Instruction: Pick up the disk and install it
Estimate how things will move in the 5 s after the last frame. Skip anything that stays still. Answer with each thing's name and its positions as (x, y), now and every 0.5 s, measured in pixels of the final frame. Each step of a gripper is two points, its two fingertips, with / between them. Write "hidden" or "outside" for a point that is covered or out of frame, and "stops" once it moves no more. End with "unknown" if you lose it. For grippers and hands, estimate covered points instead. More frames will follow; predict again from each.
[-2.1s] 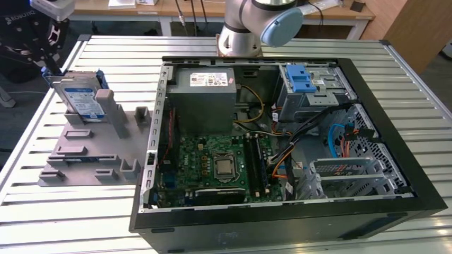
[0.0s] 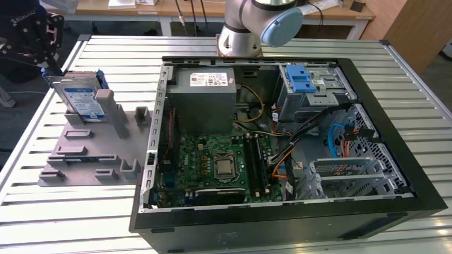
gripper: (55, 74)/(55, 74) (55, 74)/(55, 75) (55, 75)/(54, 75) (54, 74)/(54, 74) (54, 74)/(54, 74) (55, 73)/(54, 74) (51, 71)/(51, 71) (52, 69)/(50, 71) (54, 65)/(48, 75) (58, 62)/(48, 78) (61, 63)/(49, 82)

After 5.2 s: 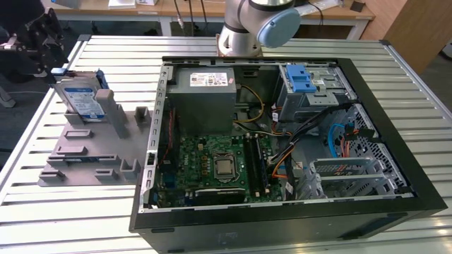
gripper: (62, 64)/(50, 83) (64, 68)/(52, 87) (65, 71)/(54, 90) (67, 74)/(56, 93) (68, 78)/(57, 97) (69, 78)/(58, 96) (68, 80)/(60, 94) stops

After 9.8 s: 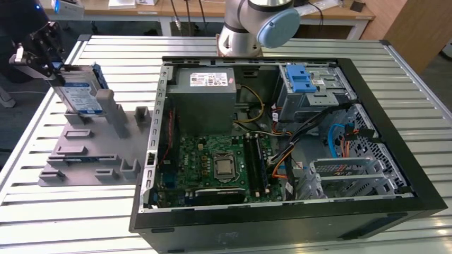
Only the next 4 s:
gripper: (63, 77)/(58, 86) (63, 76)/(58, 85) (62, 75)/(57, 83) (61, 74)/(56, 82) (61, 73)/(56, 81) (60, 72)/(55, 80) (59, 71)/(54, 79) stops

